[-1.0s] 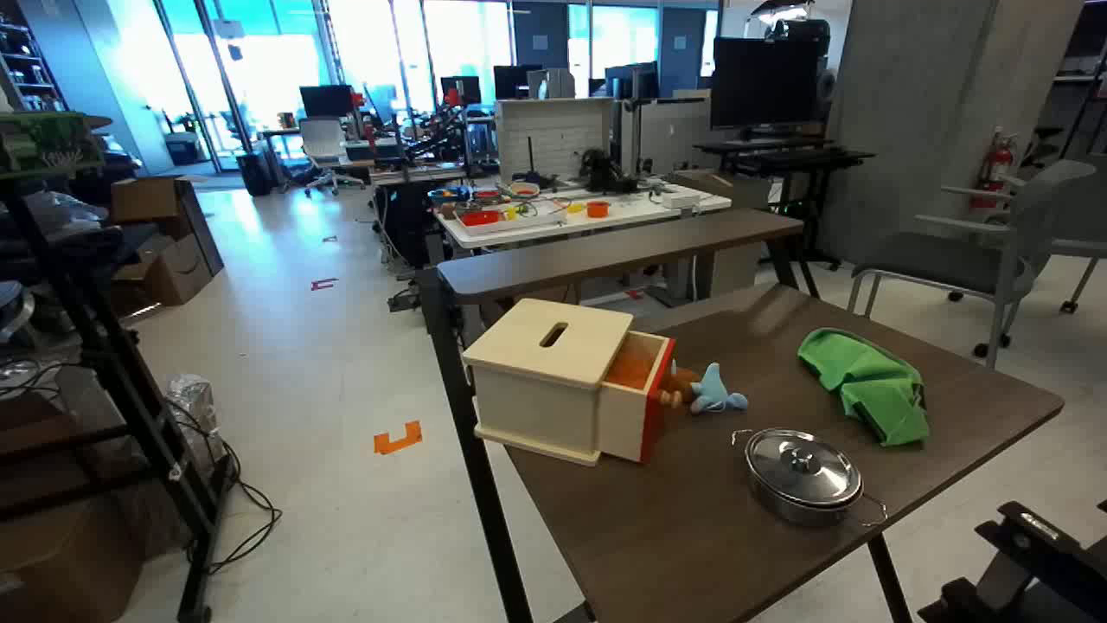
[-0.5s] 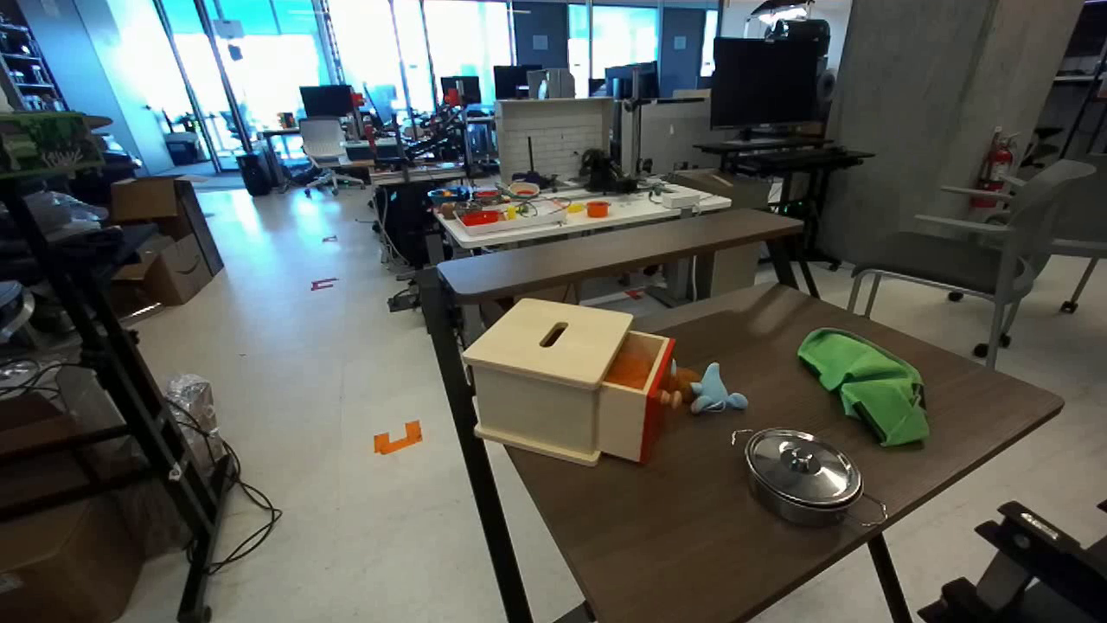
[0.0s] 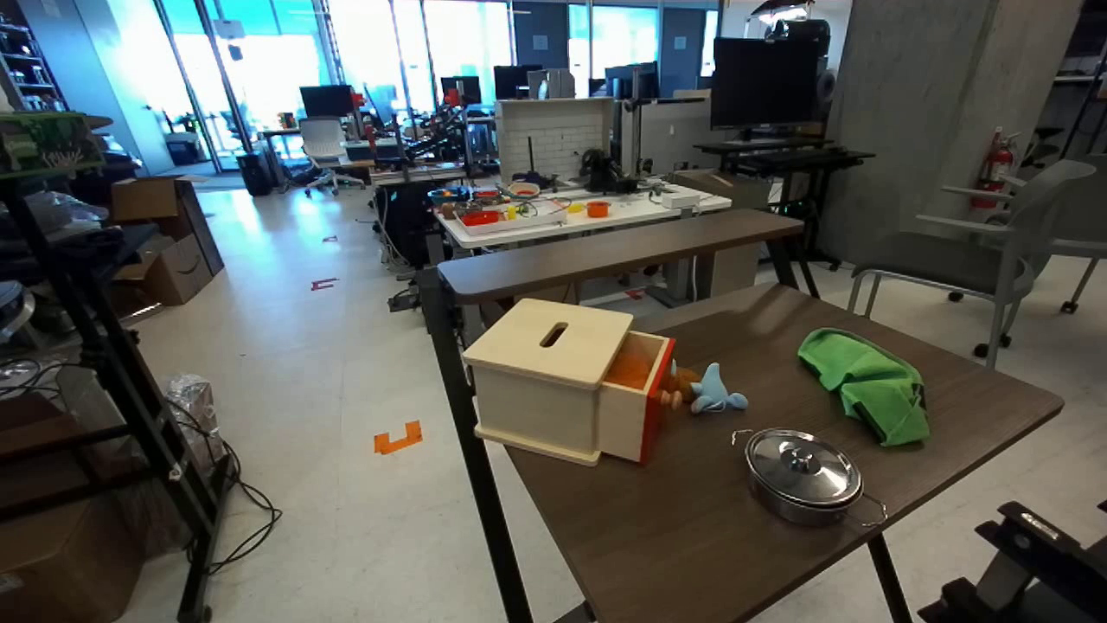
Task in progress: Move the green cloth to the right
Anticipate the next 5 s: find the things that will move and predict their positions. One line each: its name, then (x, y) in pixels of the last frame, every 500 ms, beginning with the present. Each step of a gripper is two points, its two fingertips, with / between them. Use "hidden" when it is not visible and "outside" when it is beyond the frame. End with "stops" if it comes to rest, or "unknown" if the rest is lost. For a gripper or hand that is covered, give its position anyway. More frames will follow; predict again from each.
green cloth: (868, 381) (868, 381) (868, 381) (868, 381) (868, 381) (868, 381) (858, 378) (846, 361) (844, 348) (846, 340) (847, 335)
gripper: outside (1029, 144)/(945, 132) (1007, 224)/(923, 221) (963, 303)/(886, 302) (953, 351)/(880, 349) (920, 382)/(852, 380) (903, 388)/(837, 385) (888, 375)/(826, 371) (886, 354)/(825, 347) (889, 353)/(828, 343) (893, 342)/(832, 332)

